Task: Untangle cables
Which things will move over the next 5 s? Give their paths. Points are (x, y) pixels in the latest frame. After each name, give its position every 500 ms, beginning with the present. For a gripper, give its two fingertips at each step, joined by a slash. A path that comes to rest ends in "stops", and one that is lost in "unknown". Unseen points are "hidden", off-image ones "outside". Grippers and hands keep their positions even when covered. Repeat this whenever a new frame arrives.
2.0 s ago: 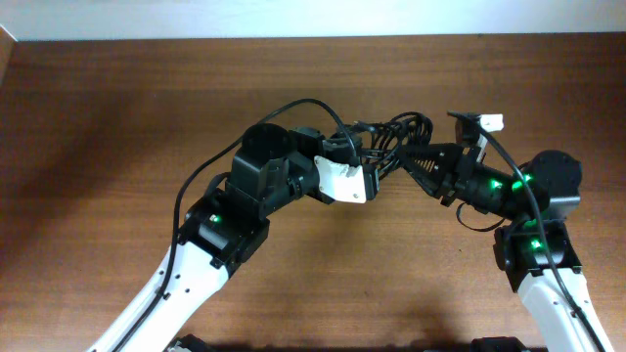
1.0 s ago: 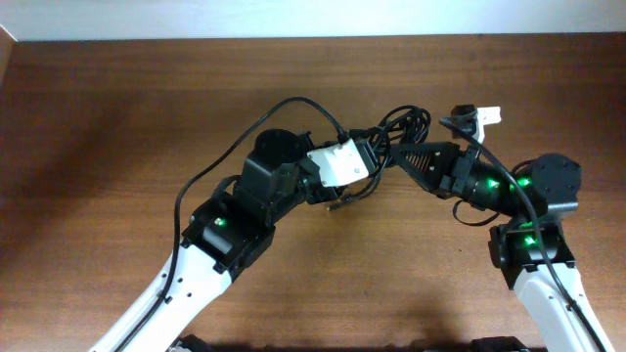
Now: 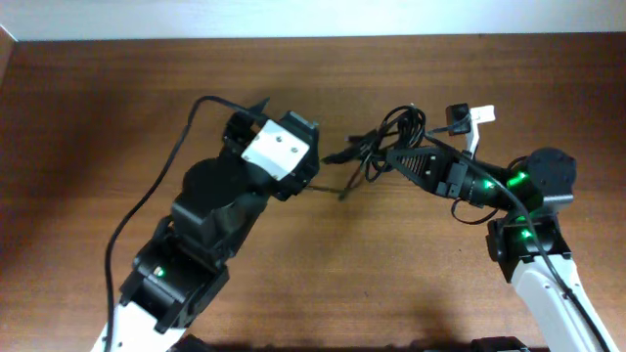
tangled black cable bundle: (383, 147) (383, 147) (381, 170) (384, 179) (385, 175) (380, 169) (358, 154) (344, 145) (350, 154) (352, 146) (352, 141)
robot's left gripper: (271, 101)/(316, 132) (276, 108)/(319, 139) (331, 128)/(363, 172) (339, 134)/(372, 187) (347, 124)/(379, 178) (371, 148)/(371, 148) (334, 115)/(334, 115) (317, 105)/(317, 105) (331, 112)/(331, 112) (334, 100)/(334, 100) (334, 96)/(334, 96)
robot's right gripper: (388, 156)/(388, 156) (391, 166)/(390, 166) (389, 195)/(389, 195) (390, 200)/(390, 200) (391, 198)/(390, 197) (391, 198)/(390, 197) (393, 204)/(388, 189) (394, 198)/(385, 174) (393, 175)/(386, 161) (392, 181)/(386, 167) (392, 183)/(385, 168)

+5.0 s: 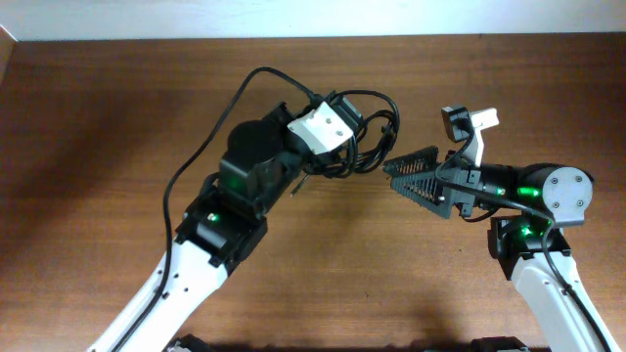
tangled black cable bundle: (352, 141) (357, 142) (348, 130) (352, 139) (356, 149) (361, 149) (366, 149) stops
robot's left gripper: (334, 96)/(334, 96) (341, 100)/(341, 100) (309, 85)/(309, 85) (320, 96)/(320, 96) (336, 105)/(336, 105) (333, 96)/(333, 96) (338, 102)/(338, 102) (349, 107)/(349, 107) (333, 96)/(333, 96) (348, 102)/(348, 102) (342, 99)/(342, 99)
robot's right gripper: (392, 183)/(385, 168) (388, 185)/(381, 167) (382, 167)/(376, 159) (381, 168)/(376, 161) (381, 171)/(376, 163) (375, 176)/(370, 167) (375, 172)/(371, 165) (374, 166)/(372, 162) (373, 166)/(373, 165) stops

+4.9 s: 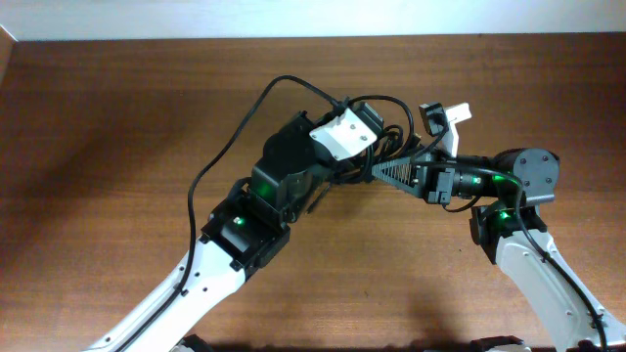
tangled black cable bundle: (372, 147) (360, 154) (344, 156) (315, 127) (354, 151) (360, 149) (357, 152) (348, 157) (342, 165) (341, 175) (341, 186)
robot's left gripper: (348, 101)/(348, 101) (317, 94)/(317, 94) (290, 104)/(290, 104) (271, 89)/(271, 89) (326, 96)/(326, 96) (338, 96)/(338, 96) (338, 99)/(338, 99) (323, 93)/(323, 93) (308, 98)/(308, 98) (307, 131)/(307, 131) (306, 170)/(306, 170)
robot's right gripper: (373, 170)/(372, 169) (375, 177)/(374, 177) (374, 181)/(373, 178) (375, 192)/(372, 184) (375, 182)/(370, 165) (364, 200)/(356, 174) (363, 194)/(356, 169) (356, 210)/(349, 191) (354, 204)/(353, 203) (355, 184)/(355, 184) (395, 145)/(395, 145)

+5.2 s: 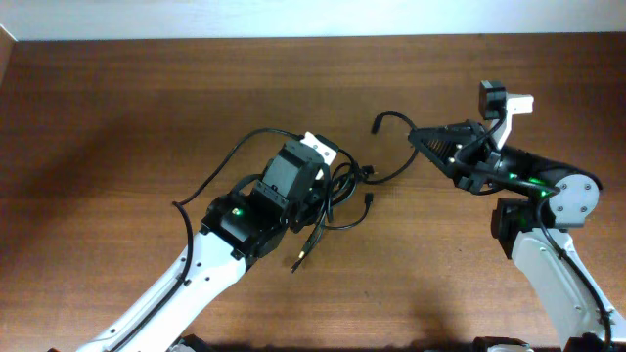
tangled black cable bundle: (340, 190) (347, 185) (353, 174) (360, 162) (365, 161) (370, 161) (354, 149) (374, 156) (371, 156) (372, 158) (380, 162)
robot's left gripper: (304, 175)/(304, 175) (315, 149)/(315, 149) (311, 116)/(311, 116) (323, 118)/(323, 118) (340, 122)/(340, 122) (339, 117)/(339, 117) (327, 116)/(327, 116) (353, 118)/(353, 118) (356, 124)/(356, 124) (353, 127)/(353, 127) (365, 135)/(365, 135)
robot's right gripper: (412, 135)/(412, 135) (410, 141)/(407, 136) (406, 162)/(402, 157) (384, 175)/(379, 166) (378, 178)/(373, 169) (377, 177)/(373, 170) (379, 177)/(375, 167) (382, 176)/(378, 165) (366, 193)/(361, 176) (382, 185)/(378, 167) (379, 200)/(372, 171)

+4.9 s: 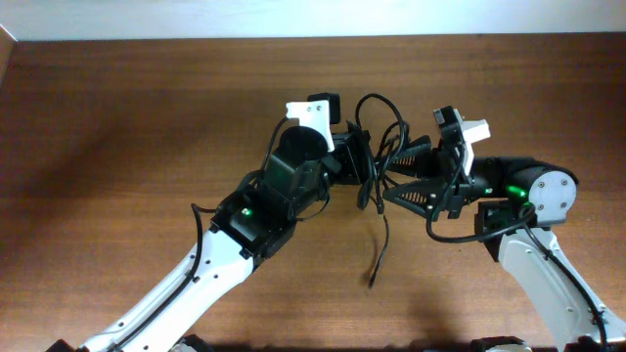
tangled black cable bundle: (381, 162) (375, 160) (359, 153) (364, 159) (377, 171) (351, 185) (330, 181) (326, 167) (339, 172) (344, 176) (344, 180)
robot's left gripper: (366, 135)/(366, 135) (355, 128)/(355, 128) (336, 117)/(336, 117) (346, 129)/(346, 129) (361, 145)/(361, 145) (306, 167)/(306, 167) (282, 157)/(282, 157) (290, 139)/(290, 139) (320, 129)/(320, 129) (305, 130)/(347, 162) (291, 158)/(332, 188)
robot's right gripper: (384, 193)/(378, 164) (368, 212)/(359, 185) (360, 221)/(350, 194) (360, 225)/(349, 195) (364, 199)/(363, 196) (370, 189)/(370, 189) (398, 172)/(396, 160) (403, 179)/(396, 152) (392, 192)/(383, 162) (392, 192)/(383, 162) (391, 183)/(383, 159)

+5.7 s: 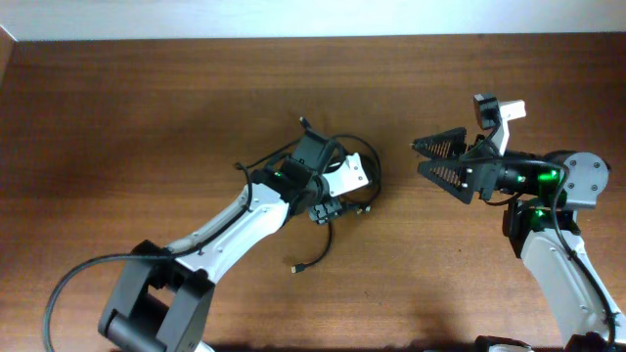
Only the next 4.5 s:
tangled black cable bundle: (344, 186) (350, 182) (360, 180) (372, 179) (377, 178) (373, 190) (369, 201) (379, 215) (391, 200) (390, 206)
robot's left gripper: (330, 176)/(344, 207) (340, 187)/(340, 188) (343, 177)/(343, 178) (349, 173)/(350, 174) (361, 165)/(361, 167) (360, 156)/(361, 157) (352, 182)/(352, 184) (357, 204)/(357, 206) (377, 184)/(377, 185) (378, 184)/(378, 185)
robot's right gripper: (420, 167)/(415, 145) (429, 166)/(425, 145) (429, 166)/(425, 145) (429, 166)/(425, 145) (420, 171)/(415, 149) (420, 171)/(415, 149) (421, 171)/(415, 148) (430, 165)/(425, 144) (431, 159)/(424, 151) (409, 168)/(400, 165)

